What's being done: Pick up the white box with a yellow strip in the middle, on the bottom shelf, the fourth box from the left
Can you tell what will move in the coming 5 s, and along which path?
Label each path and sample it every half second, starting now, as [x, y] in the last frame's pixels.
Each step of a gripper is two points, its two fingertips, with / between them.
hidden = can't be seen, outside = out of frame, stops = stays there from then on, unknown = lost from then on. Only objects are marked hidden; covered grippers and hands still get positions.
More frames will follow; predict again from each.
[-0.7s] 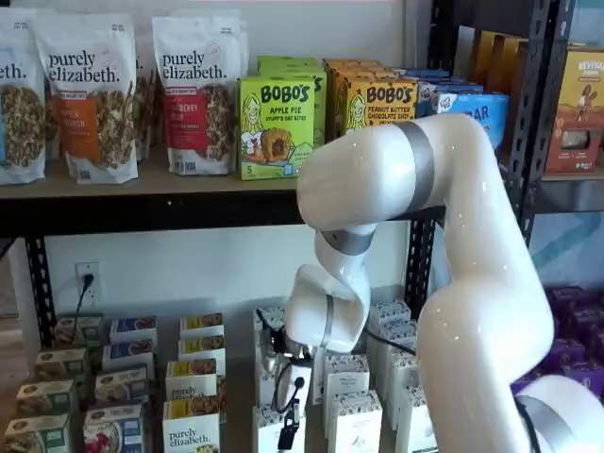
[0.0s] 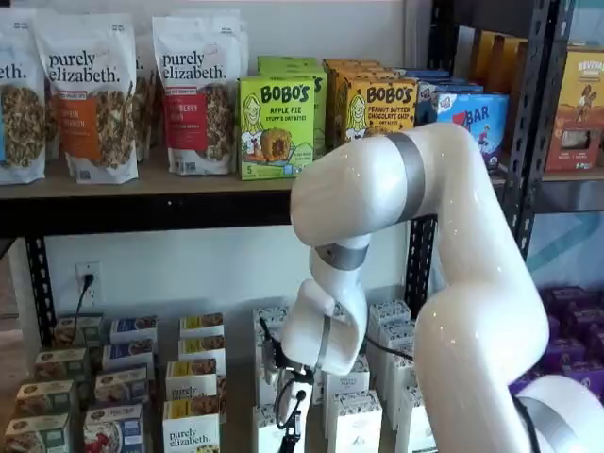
robot gripper: [285, 451]/[283, 444] [285, 444]/[283, 433] [284, 436]/[282, 424] [280, 435]/[279, 421] [279, 438]/[278, 423] [280, 443]/[279, 427] [282, 446]/[281, 430] stops

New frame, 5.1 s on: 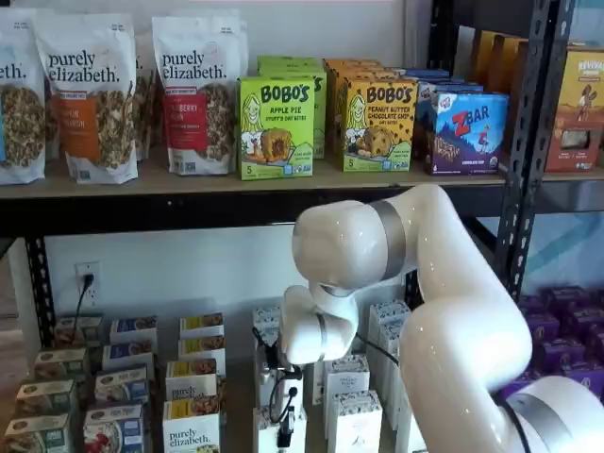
white box with yellow strip: [280, 447] [280, 449] [283, 450] [286, 451] [290, 451] [293, 451] [293, 451] [299, 451] [308, 451] [317, 446] [324, 433]
robot gripper: [284, 447]/[282, 434] [284, 450]/[282, 437] [286, 451]/[284, 437] [289, 451]/[287, 439] [293, 451]/[291, 445] [296, 451]/[294, 451] [296, 451]/[294, 451] [305, 451]/[303, 451] [314, 451]/[311, 447] [322, 444]/[319, 432] [329, 428]/[326, 415]

